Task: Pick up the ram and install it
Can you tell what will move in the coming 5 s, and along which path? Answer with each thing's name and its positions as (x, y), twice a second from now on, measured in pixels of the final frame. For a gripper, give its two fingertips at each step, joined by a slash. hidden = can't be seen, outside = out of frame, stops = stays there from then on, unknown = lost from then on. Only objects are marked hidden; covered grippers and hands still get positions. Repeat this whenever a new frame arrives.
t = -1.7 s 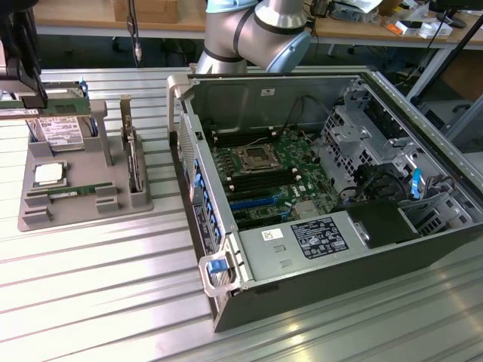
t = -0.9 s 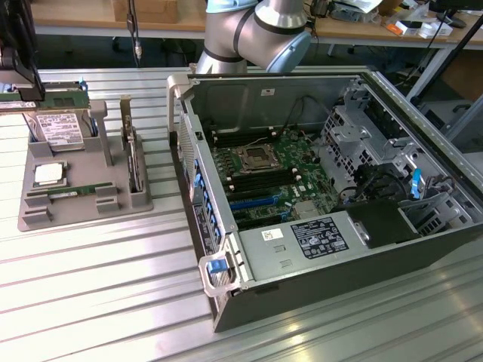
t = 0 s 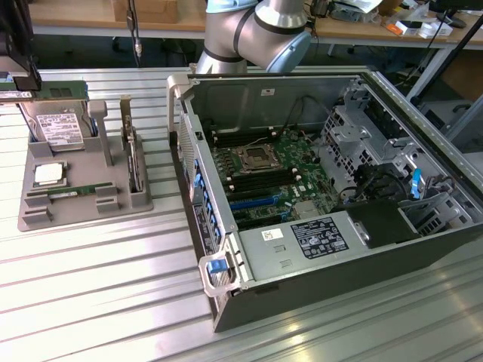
green RAM stick: (23, 92) (20, 86) (17, 79) (15, 72) (12, 67) (11, 62) (9, 57) (8, 52) (7, 47) (4, 39) (3, 35)
gripper: (30, 85)/(30, 86) (28, 78)/(28, 79) (25, 72)/(25, 73) (23, 66)/(23, 67) (22, 62)/(22, 64) (19, 55)/(19, 56) (17, 50)/(17, 51) (15, 43)/(15, 45) (13, 38)/(13, 39) (9, 28)/(9, 30) (8, 26)/(8, 28)

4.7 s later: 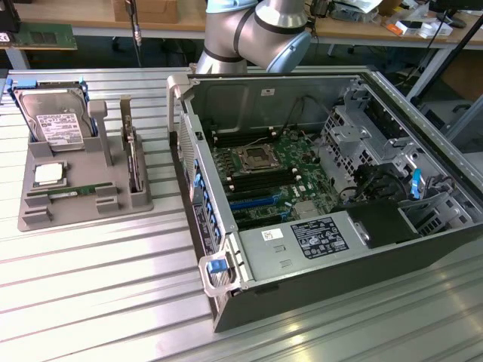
green RAM stick: (3, 35) (4, 35) (8, 35) (22, 36) (33, 45) (42, 60) (50, 69) (58, 78) (65, 87) (73, 95) (85, 101)
gripper: (8, 26)/(8, 28) (9, 27)/(8, 28) (18, 27)/(17, 28) (32, 28)/(32, 29) (41, 33)/(41, 34) (50, 54)/(50, 55) (55, 68)/(55, 69) (62, 83)/(62, 84) (74, 87)/(74, 88) (86, 91)/(86, 93) (95, 96)/(95, 97)

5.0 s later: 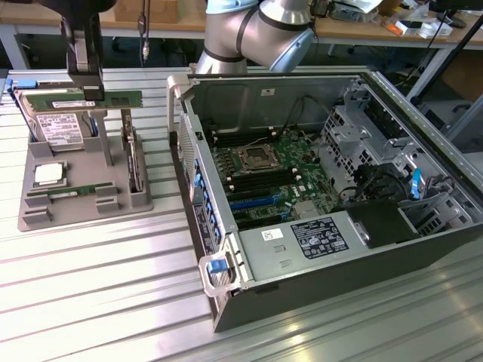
green RAM stick: (85, 101) (92, 104) (99, 107) (105, 109) (111, 111) (117, 114) (122, 115) (127, 117) (132, 119) (137, 120) (142, 121)
gripper: (95, 96)/(95, 97) (100, 98)/(101, 99) (109, 102)/(109, 103) (115, 104)/(115, 105) (120, 106)/(120, 107) (126, 108)/(126, 109) (131, 110)/(131, 111) (136, 112)/(136, 113) (142, 113)/(142, 114) (146, 114)/(146, 115) (152, 116)/(152, 117)

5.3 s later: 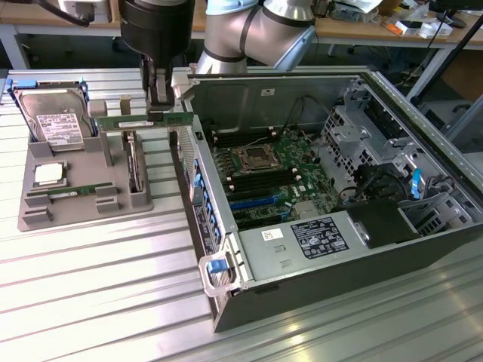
green RAM stick: (145, 122) (151, 123) (157, 123) (160, 123) (164, 123) (169, 123) (172, 118) (175, 113) (177, 109) (180, 104) (192, 106)
gripper: (155, 117)/(155, 118) (159, 118)/(159, 118) (164, 119)/(165, 119) (169, 119)/(169, 120) (173, 120)/(173, 121) (178, 121)/(178, 122) (181, 119)/(181, 120) (181, 110)/(181, 110) (181, 97)/(181, 98) (186, 102)/(186, 102) (199, 102)/(199, 103)

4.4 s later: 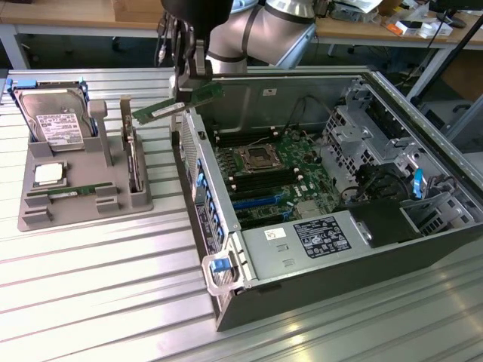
green RAM stick: (178, 104) (189, 106) (204, 106) (222, 104) (241, 103) (253, 101) (267, 99) (282, 98) (292, 96) (303, 95) (313, 93)
gripper: (185, 100)/(185, 100) (195, 103)/(196, 103) (212, 101)/(212, 102) (234, 99)/(235, 100) (250, 98)/(250, 98) (263, 96)/(264, 97) (274, 95)/(275, 95) (290, 92)/(290, 93) (301, 91)/(302, 91) (315, 89)/(316, 89) (323, 87)/(323, 88)

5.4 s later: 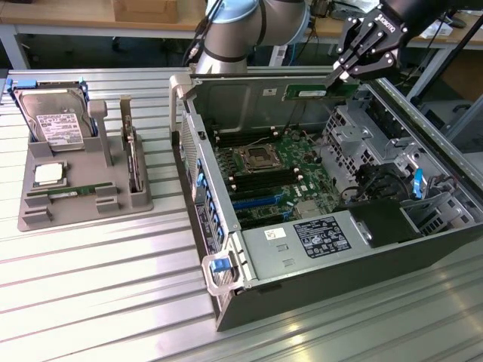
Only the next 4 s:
green RAM stick: (321, 92) (322, 93) (323, 93) (324, 94) (331, 95) (337, 96) stops
gripper: (330, 86)/(330, 87) (330, 86)/(331, 87) (330, 86)/(331, 87) (330, 89)/(331, 90) (339, 91)/(339, 92) (345, 92)/(346, 92) stops

